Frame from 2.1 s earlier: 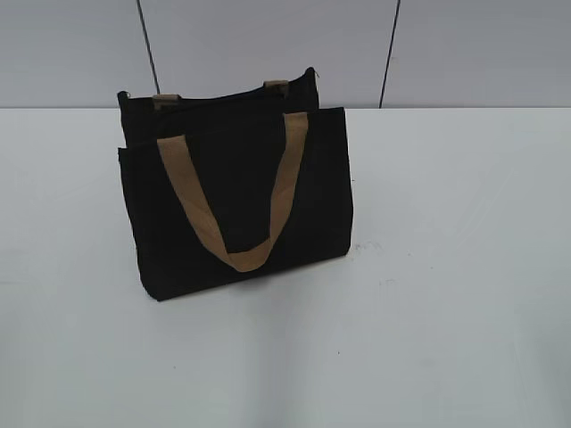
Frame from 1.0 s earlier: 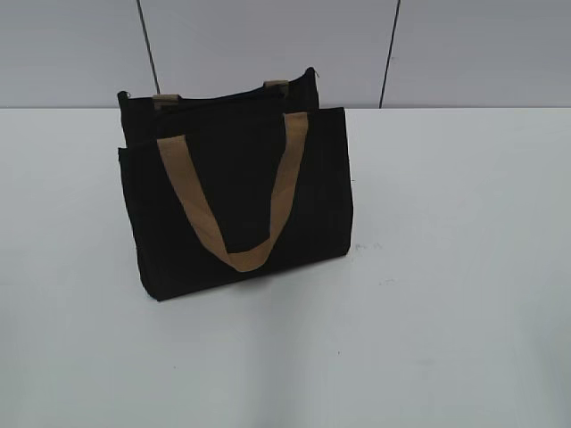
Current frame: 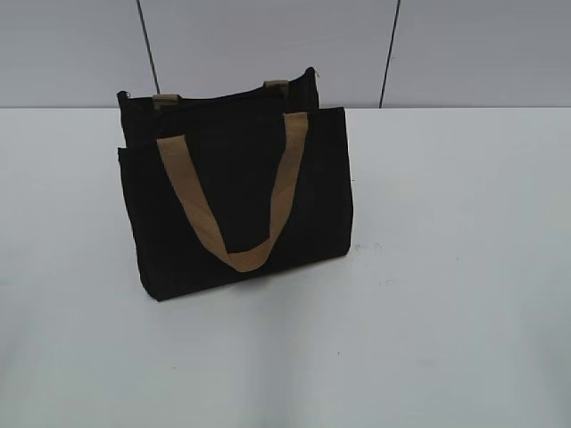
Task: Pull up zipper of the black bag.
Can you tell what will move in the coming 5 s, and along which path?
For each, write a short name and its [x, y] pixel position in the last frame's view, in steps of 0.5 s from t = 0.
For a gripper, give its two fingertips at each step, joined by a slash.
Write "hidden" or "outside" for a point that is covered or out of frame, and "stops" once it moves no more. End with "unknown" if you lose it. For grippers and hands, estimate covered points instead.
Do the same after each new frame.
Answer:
robot's left gripper: outside outside outside/[10, 227] [78, 217]/[92, 241] [132, 206]/[143, 231] [147, 196]/[159, 217] [152, 201]/[165, 219] [156, 202]/[157, 204] [123, 161]/[124, 163] [75, 76]/[77, 78] [60, 9]/[62, 11]
robot's right gripper: outside outside outside outside outside outside outside outside outside outside [565, 31]/outside

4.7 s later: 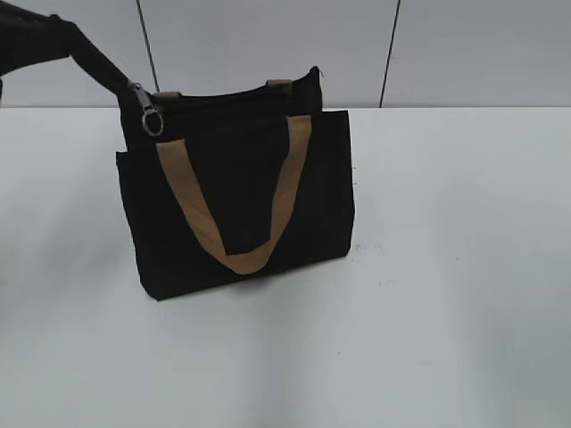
robot's left gripper: [63, 37]/[64, 39] [60, 9]/[62, 11] [60, 8]/[62, 10] [60, 8]/[62, 9] [60, 8]/[63, 10] [61, 8]/[63, 10] [61, 8]/[63, 10] [61, 8]/[63, 10] [63, 28]/[65, 30] [47, 100]/[48, 102] [5, 144]/[6, 146]
robot's right gripper: outside outside outside [151, 69]/[178, 39] [128, 121]/[178, 82] [141, 135]/[186, 98] [149, 126]/[186, 96] [164, 111]/[173, 103] [169, 106]/[169, 106] [168, 101]/[168, 101] [183, 96]/[183, 96]

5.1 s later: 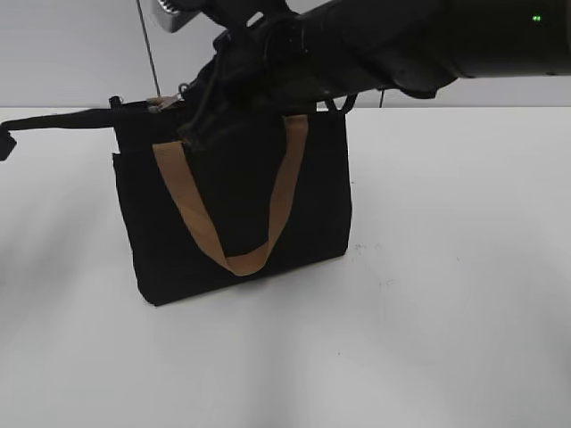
robot's left gripper: [5, 145]/[6, 147] [3, 146]/[5, 149] [5, 145]/[7, 147] [3, 142]/[8, 149] outside/[25, 149] outside outside outside outside outside outside
robot's right gripper: [200, 95]/[200, 95] [267, 82]/[267, 82] [323, 80]/[323, 80] [322, 80]/[330, 73] [317, 70]/[336, 46] [408, 135]/[419, 105] [564, 47]/outside outside outside outside outside

